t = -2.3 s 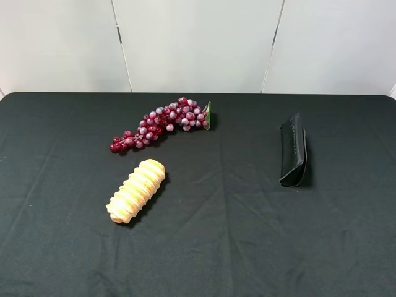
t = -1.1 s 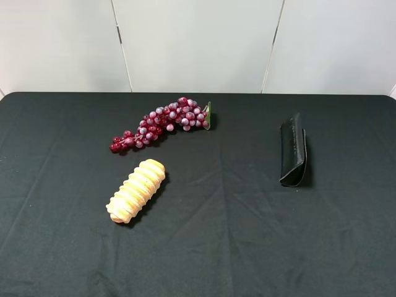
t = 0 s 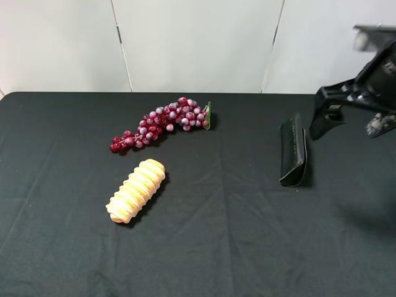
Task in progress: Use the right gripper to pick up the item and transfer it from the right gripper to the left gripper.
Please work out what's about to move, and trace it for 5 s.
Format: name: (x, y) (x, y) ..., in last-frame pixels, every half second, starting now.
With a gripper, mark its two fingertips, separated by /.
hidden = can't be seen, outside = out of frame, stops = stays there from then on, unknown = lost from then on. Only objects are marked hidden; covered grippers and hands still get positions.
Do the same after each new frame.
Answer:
black leather glasses case: (293, 150) (293, 150) (293, 150) (293, 150) (282, 149) (281, 138) (279, 120) (262, 113) (231, 127) (201, 141) (195, 144)
right gripper: (313, 139)/(370, 136) (295, 152)/(347, 149) (277, 164)/(324, 162) (273, 177)/(314, 173) (284, 178)/(298, 177) (288, 166)/(298, 166) (290, 150)/(300, 151) (282, 141)/(290, 143) (261, 146)/(266, 152) (242, 150)/(244, 160) (238, 152)/(240, 161)

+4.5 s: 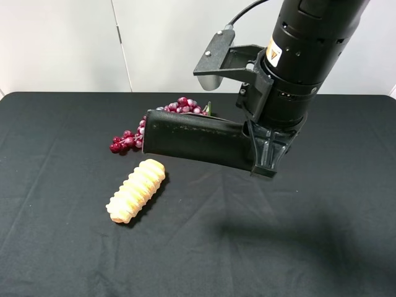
black leather glasses case: (201, 141) (196, 144) (190, 146) (184, 148) (175, 147) (165, 146) stops
left gripper: outside outside outside (114, 193)/(92, 130) (129, 177)/(114, 135) (144, 162)/(137, 140) (149, 156)/(145, 142) stops
right gripper: (242, 150)/(244, 160) (238, 152)/(240, 161) (235, 153)/(237, 162) (230, 155)/(232, 164) (221, 155)/(221, 165) (212, 156)/(210, 167) (219, 154)/(221, 165) (235, 150)/(243, 162) (257, 146)/(270, 158) (339, 193)/(356, 219) (379, 254)/(395, 289)

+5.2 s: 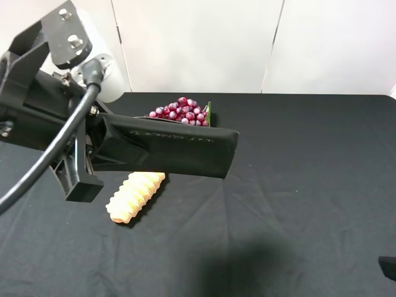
black leather glasses case: (163, 147) (163, 147) (163, 146) (141, 126) (113, 99) (82, 80) (50, 69) (56, 81) (67, 116) (63, 122) (51, 144)
left gripper: (149, 155)/(145, 142) (149, 155)/(145, 142) (149, 154)/(145, 141) (130, 134)/(125, 122) (105, 107)/(99, 97) (78, 88)/(72, 80) (50, 75)/(42, 68) (58, 87)/(51, 80) (71, 119)/(64, 113) (73, 121)/(62, 113) (75, 127)/(51, 109)

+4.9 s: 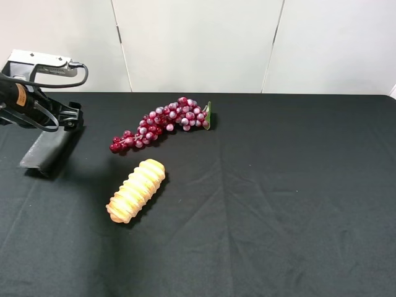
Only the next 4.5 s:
left gripper: (78, 127)/(54, 110) (58, 123)/(35, 105) (17, 104)/(0, 88) outside outside outside outside outside outside outside

